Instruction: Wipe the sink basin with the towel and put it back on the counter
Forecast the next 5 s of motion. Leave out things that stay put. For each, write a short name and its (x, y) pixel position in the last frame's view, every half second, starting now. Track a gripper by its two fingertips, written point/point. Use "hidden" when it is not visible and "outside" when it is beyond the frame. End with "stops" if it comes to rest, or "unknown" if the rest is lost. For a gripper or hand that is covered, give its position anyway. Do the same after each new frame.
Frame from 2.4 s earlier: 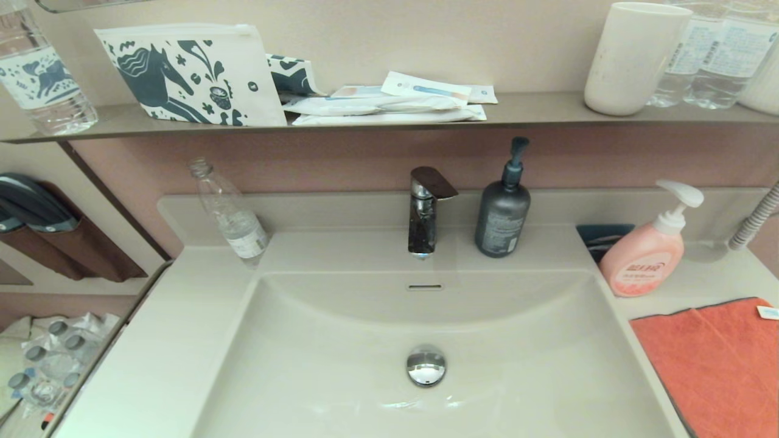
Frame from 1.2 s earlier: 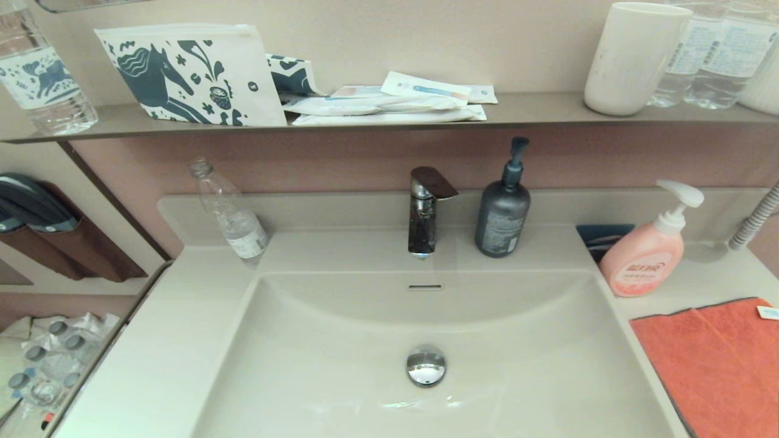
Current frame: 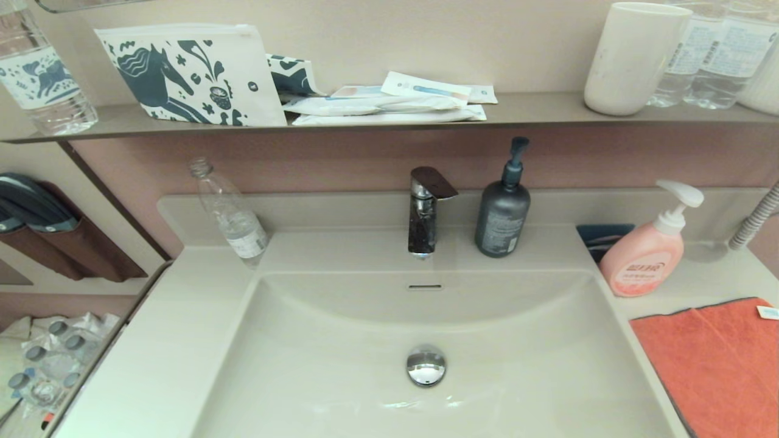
robot's left gripper: outside outside (125, 305)/(126, 306) (254, 216)/(255, 217) (352, 202)/(354, 202) (409, 219)/(410, 219) (440, 223)/(442, 223) (449, 210)/(450, 211) (446, 181)/(447, 182) (441, 181)/(443, 182) (436, 176)/(437, 176)

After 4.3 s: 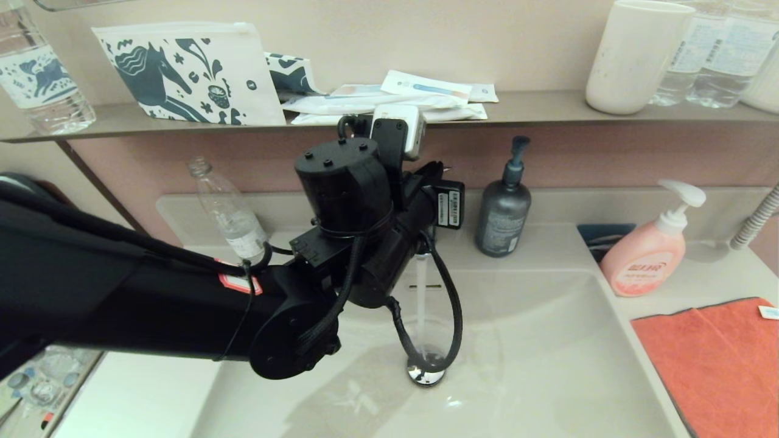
robot's left gripper: (441, 169)/(442, 170) (438, 182)/(439, 182) (436, 160)/(438, 160) (438, 157)/(439, 157) (439, 179)/(440, 180) (439, 182)/(440, 183) (416, 171)/(417, 172) (432, 180)/(433, 181) (436, 184)/(437, 184) (438, 191)/(439, 191) (423, 194)/(424, 194)

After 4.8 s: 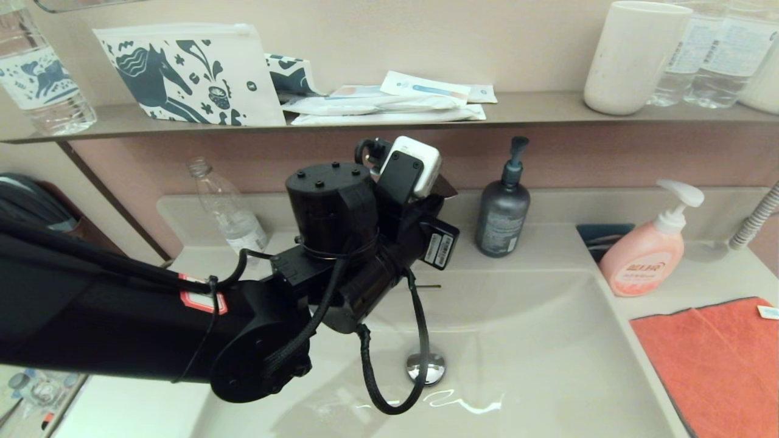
robot's left gripper: (438, 203)/(439, 204) (383, 203)/(384, 203) (275, 218)/(276, 219) (64, 215)/(67, 216) outside outside outside outside stops

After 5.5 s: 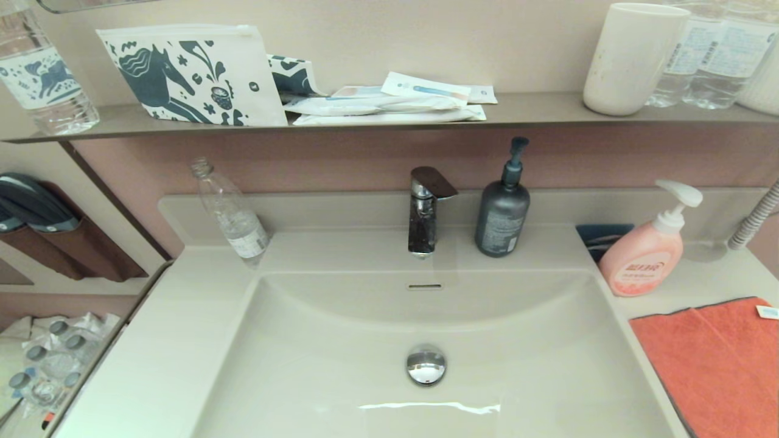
robot's right gripper: outside outside outside outside (745, 384)/outside (711, 388)/outside (726, 391)/outside (721, 372)/outside (712, 348)/outside outside outside

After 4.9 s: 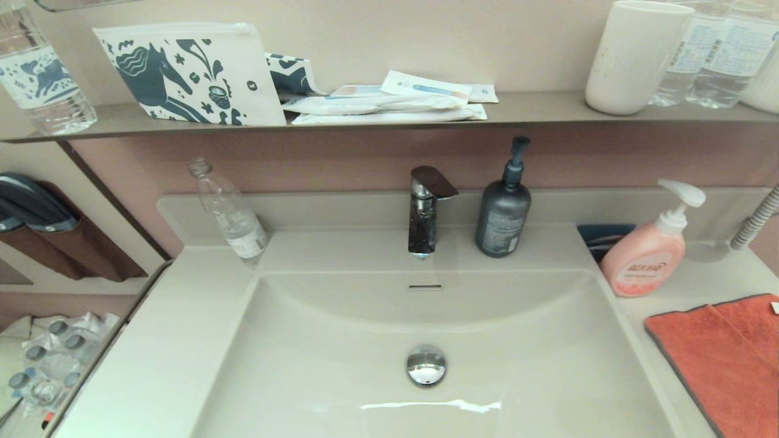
robot's right gripper: outside outside outside (761, 381)/(762, 381) outside (756, 371)/(764, 374) (714, 359)/(763, 375) (703, 361)/(768, 379) (684, 364)/(753, 381) (693, 372)/(736, 383) (728, 368)/(730, 369)

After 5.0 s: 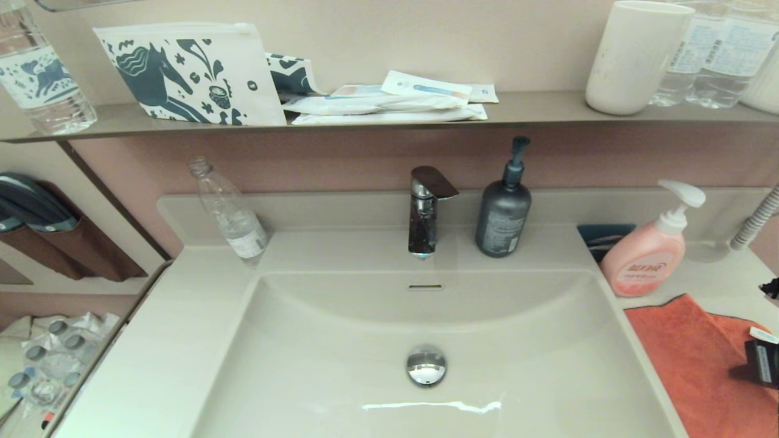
orange towel: (714, 370) (717, 369) (720, 368) (685, 359) (608, 385) (556, 414) (459, 421) (394, 430) hidden hidden (352, 403)
robot's right gripper: (728, 368)/(730, 369) (765, 352)/(766, 353) (759, 325)/(760, 325) (699, 304)/(700, 305) (601, 338)/(603, 338) (551, 383)/(552, 384) (442, 409)/(443, 409) (361, 419)/(362, 419) (331, 415)/(332, 415) (326, 396)/(327, 396) (339, 358)/(340, 358)

